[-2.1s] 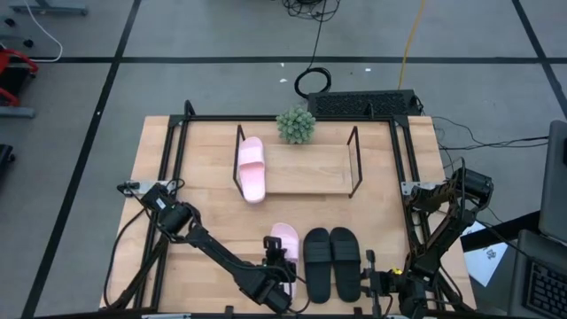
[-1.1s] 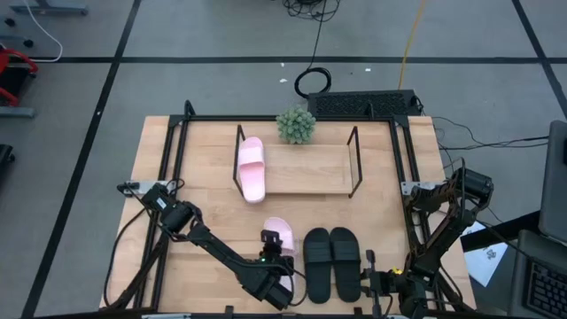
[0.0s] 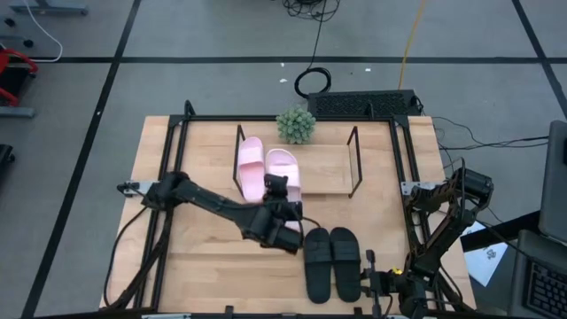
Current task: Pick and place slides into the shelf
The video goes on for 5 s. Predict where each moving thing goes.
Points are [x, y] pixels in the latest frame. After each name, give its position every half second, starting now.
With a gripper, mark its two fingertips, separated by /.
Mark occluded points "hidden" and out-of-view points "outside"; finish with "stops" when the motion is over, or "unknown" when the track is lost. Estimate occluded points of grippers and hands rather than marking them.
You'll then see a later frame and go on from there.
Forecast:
pink slide: [284, 191] [283, 180] [281, 170] [280, 166] [278, 167] [277, 169] [275, 171] stops
robot's left gripper: [286, 177]/[286, 177] [285, 164]/[285, 164] [283, 155]/[283, 155] [281, 153]/[281, 153] [278, 154]/[278, 154] [275, 158]/[275, 158] [275, 158]/[275, 160] stops

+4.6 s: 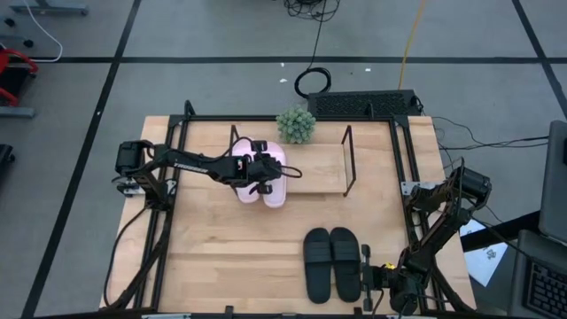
robot's left gripper: [273, 158]/[274, 163] [273, 157]/[273, 162] [273, 156]/[273, 161] [272, 156]/[272, 161] [271, 156]/[272, 161] [272, 159]/[273, 164] [272, 162]/[273, 167] [273, 179]/[275, 186] [264, 223]/[265, 230] [249, 234]/[250, 241] [245, 230]/[246, 237]
robot's right gripper: [338, 277]/[338, 275] [338, 277]/[338, 275] [338, 277]/[338, 275] [338, 277]/[338, 275] [338, 277]/[338, 275] [338, 277]/[338, 275] [338, 277]/[338, 275] [337, 279]/[337, 277] [334, 290]/[333, 288] [323, 273]/[322, 271] [325, 266]/[325, 265]

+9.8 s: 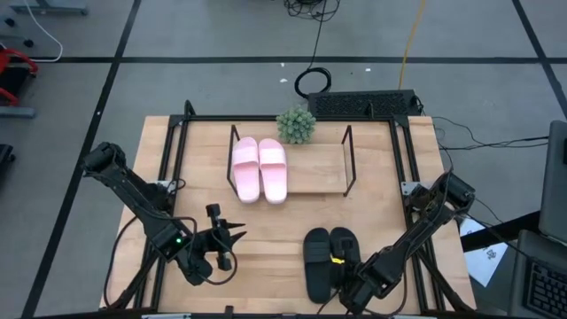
robot's right gripper: [328, 266]/[328, 265] [322, 256]/[322, 254] [320, 246]/[320, 245] [320, 244]/[319, 239] [322, 243]/[320, 233] [325, 242]/[323, 233] [323, 241]/[320, 233] [321, 242]/[318, 234] [321, 247]/[319, 239] [322, 251]/[319, 243] [323, 254]/[320, 246]

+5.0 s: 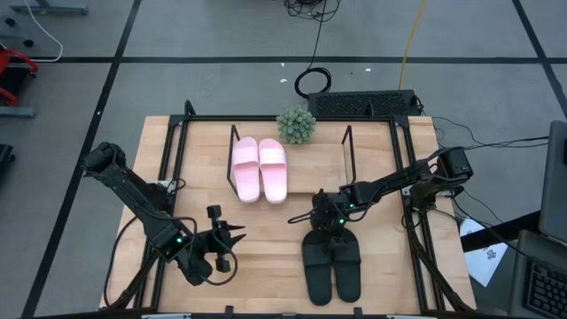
black slide: [317, 267] [318, 268] [318, 269] [317, 269] [314, 266] [309, 246] [311, 219] [313, 198] [314, 203] [314, 207] [312, 210]
robot's left gripper: [245, 228]/[246, 235] [245, 228]/[246, 235] [245, 228]/[246, 234] [245, 227]/[246, 234] [245, 227]/[246, 234] [245, 227]/[246, 234] [247, 224]/[248, 230] [249, 220]/[250, 227] [262, 228]/[263, 235] [280, 198]/[282, 205] [295, 201]/[296, 208]
robot's right gripper: [323, 254]/[320, 246] [323, 257]/[320, 249] [326, 253]/[325, 249] [324, 253]/[323, 251] [320, 248]/[320, 248] [320, 239]/[320, 239] [327, 215]/[327, 215] [331, 184]/[331, 184] [332, 196]/[332, 196] [333, 202]/[333, 202] [330, 202]/[330, 202]

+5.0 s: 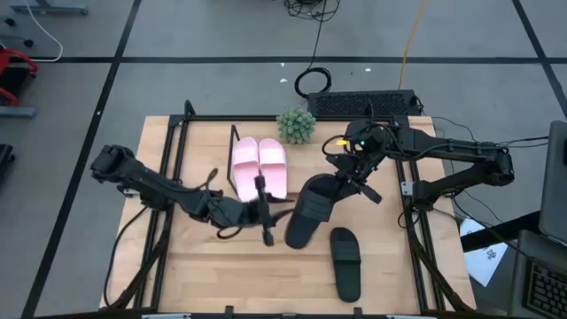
black slide: [312, 210] [317, 216] [314, 212] [312, 208] [310, 209] [309, 208] [307, 207] [304, 206] [298, 201] [294, 197] [296, 191]
robot's left gripper: [295, 201]/[296, 208] [304, 210]/[305, 217] [300, 206]/[301, 213] [291, 209]/[293, 216] [294, 207]/[296, 214] [296, 202]/[298, 209] [298, 193]/[300, 200] [301, 187]/[304, 194] [298, 184]/[298, 184] [291, 183]/[291, 183] [294, 173]/[294, 173]
robot's right gripper: [330, 202]/[330, 202] [330, 202]/[330, 202] [330, 201]/[330, 201] [329, 201]/[329, 201] [328, 200]/[328, 200] [328, 200]/[328, 200] [328, 203]/[328, 203] [328, 208]/[328, 208] [323, 203]/[321, 201] [325, 193]/[323, 191] [329, 173]/[328, 170]

